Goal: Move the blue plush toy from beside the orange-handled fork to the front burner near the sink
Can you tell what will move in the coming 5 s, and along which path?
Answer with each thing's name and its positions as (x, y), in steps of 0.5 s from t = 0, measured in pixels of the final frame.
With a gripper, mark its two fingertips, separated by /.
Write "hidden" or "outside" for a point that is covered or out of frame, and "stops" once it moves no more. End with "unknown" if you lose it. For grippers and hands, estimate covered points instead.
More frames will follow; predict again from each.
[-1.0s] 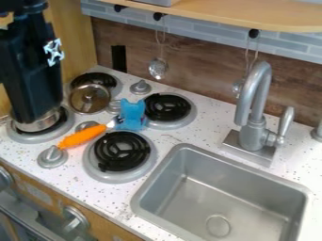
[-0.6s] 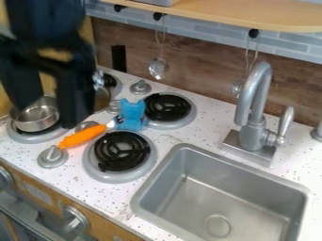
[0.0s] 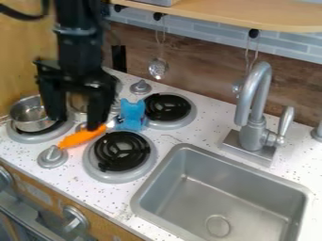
black robot gripper: (57, 120)/(95, 130) (82, 118)/(115, 131) (102, 122)/(129, 133) (109, 132)/(134, 145) (100, 129)/(126, 139) (109, 114)/(134, 124) (114, 111)/(137, 122) (118, 109)/(141, 119) (120, 111)/(142, 121) (120, 117)/(139, 125) (119, 126)/(135, 126)

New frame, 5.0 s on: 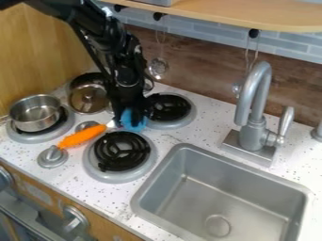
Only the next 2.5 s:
blue plush toy: (134, 119) (136, 120) (129, 124) (113, 138) (105, 153) (110, 158)
black robot gripper: (119, 126)/(135, 126) (117, 118)/(133, 124) (109, 119)/(125, 127) (90, 131)/(108, 142) (83, 146)/(99, 156) (92, 151)/(108, 161)

